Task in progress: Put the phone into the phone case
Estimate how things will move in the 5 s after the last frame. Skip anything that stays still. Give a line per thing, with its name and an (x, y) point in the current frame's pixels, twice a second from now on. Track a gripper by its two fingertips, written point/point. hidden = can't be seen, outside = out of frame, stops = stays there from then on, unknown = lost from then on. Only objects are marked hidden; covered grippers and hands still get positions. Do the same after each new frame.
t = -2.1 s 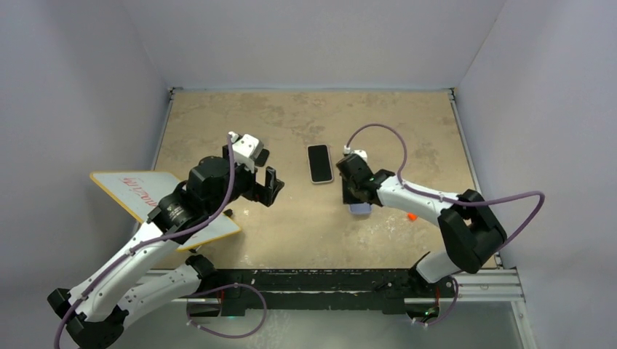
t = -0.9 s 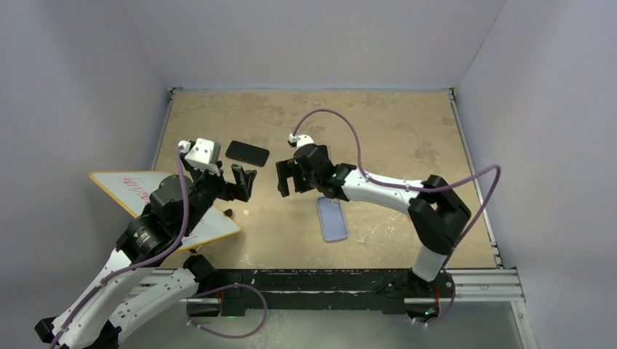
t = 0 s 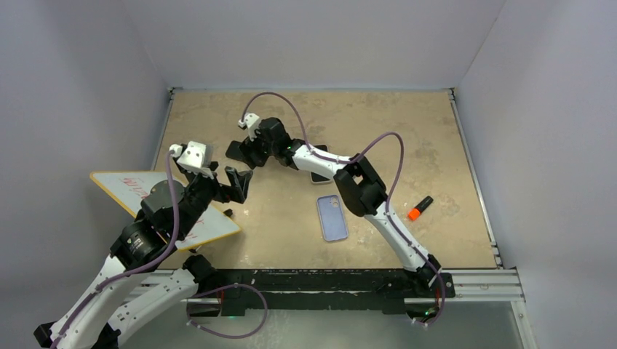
black phone: (247, 153) (246, 155) (258, 163) (285, 179) (290, 188) (289, 190) (289, 191) (293, 196) (298, 200) (309, 203) (325, 210)
robot's left gripper: (219, 161)/(252, 170) (219, 161)/(252, 170) (218, 161)/(251, 169) (216, 161)/(250, 169) (208, 161)/(242, 167) (206, 162)/(240, 167) (206, 162)/(240, 167) (206, 162)/(240, 167) (206, 162)/(240, 167) (206, 162)/(240, 167) (217, 162)/(251, 169)
robot's right gripper: (244, 160)/(260, 143) (244, 161)/(257, 145) (256, 168)/(268, 154) (282, 185)/(297, 175) (283, 195)/(301, 184) (279, 194)/(298, 181) (279, 194)/(294, 183) (283, 198)/(299, 188) (287, 199)/(305, 190) (296, 200)/(315, 194) (315, 207)/(335, 204)

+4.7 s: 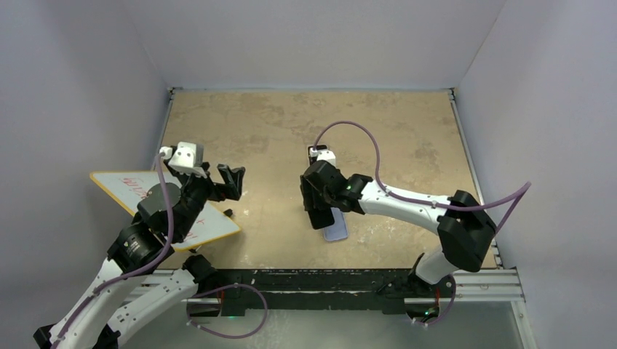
black phone: (318, 205) (331, 214) (334, 217) (335, 220) (335, 221) (335, 221) (335, 221) (335, 221) (332, 221) (328, 221) (327, 215)
robot's left gripper: (210, 161)/(244, 167) (216, 163)/(250, 170) (218, 163)/(251, 170) (217, 163)/(251, 170) (244, 168)/(274, 174) (281, 191)/(304, 193) (300, 205)/(314, 205) (312, 213)/(319, 212) (320, 217)/(322, 217) (318, 221)/(320, 220) (314, 216)/(325, 215)
robot's right gripper: (307, 202)/(327, 198) (319, 209)/(339, 206) (321, 211)/(341, 208) (321, 215)/(347, 210) (330, 203)/(354, 201) (336, 208)/(355, 208) (335, 213)/(347, 214) (334, 216)/(344, 218) (332, 216)/(339, 219) (327, 216)/(331, 218) (327, 216)/(329, 217)

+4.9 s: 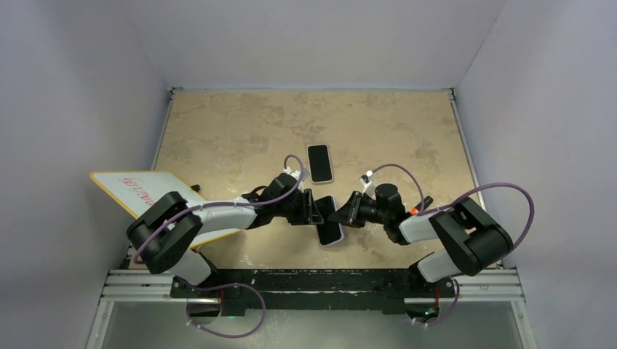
black phone: (328, 221) (325, 190) (331, 183) (333, 182) (333, 185) (334, 181) (334, 185) (333, 186) (334, 187) (333, 204) (333, 207)
lavender phone case: (328, 221) (325, 190) (331, 183) (333, 182) (333, 185) (334, 181) (334, 185) (333, 186) (334, 187) (333, 204) (333, 207)
robot's left gripper: (316, 221)/(323, 221) (304, 186)/(320, 186) (311, 181)/(322, 186) (323, 190)/(324, 190) (322, 191)/(324, 193) (322, 197)/(324, 199) (322, 200)/(324, 201) (322, 204)/(323, 205) (320, 202)/(322, 203) (311, 185)/(318, 191) (322, 183)/(324, 184)
robot's right gripper: (328, 218)/(329, 218) (327, 189)/(328, 189) (335, 182)/(334, 182) (337, 182)/(336, 182) (336, 181)/(335, 180) (337, 177)/(336, 177) (335, 179)/(334, 179) (333, 178)/(332, 179) (334, 180)/(334, 180) (332, 198)/(331, 197) (332, 203)/(331, 202)

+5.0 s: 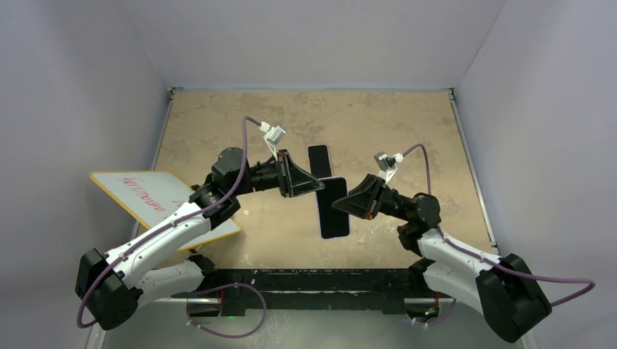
black phone: (333, 207) (331, 208) (330, 210) (330, 212) (328, 206) (328, 199) (329, 197) (330, 197) (340, 190) (363, 182) (378, 177)
lavender phone case: (333, 207) (331, 208) (330, 210) (330, 212) (328, 206) (328, 199) (329, 197) (330, 197) (340, 190) (363, 182) (378, 177)
robot's left gripper: (323, 183)/(323, 184) (321, 191)/(322, 193) (320, 188)/(323, 194) (321, 191)/(322, 192) (314, 184)/(320, 190) (311, 180)/(317, 185) (318, 183)/(319, 183) (309, 180)/(320, 186) (303, 181)/(319, 192) (291, 162)/(311, 179) (282, 158)/(304, 175)
robot's right gripper: (332, 203)/(331, 202) (333, 199)/(331, 196) (330, 189)/(330, 189) (330, 195)/(329, 194) (328, 187)/(328, 186) (330, 180)/(330, 179) (329, 178)/(329, 178) (331, 180)/(331, 179) (338, 171)/(340, 171) (371, 165)/(372, 165) (374, 160)/(378, 161)

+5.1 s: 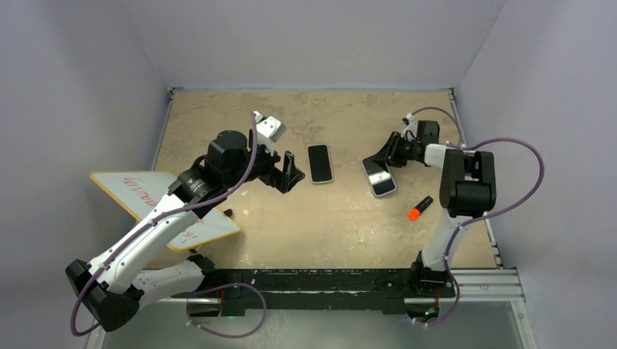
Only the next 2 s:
robot's left gripper: (281, 158)/(304, 174) (279, 158)/(302, 173) (270, 154)/(296, 167) (261, 143)/(290, 151) (254, 153)/(282, 158)
robot's right gripper: (374, 158)/(380, 161) (382, 148)/(395, 153) (366, 153)/(372, 154) (363, 150)/(386, 149) (370, 158)/(391, 158)

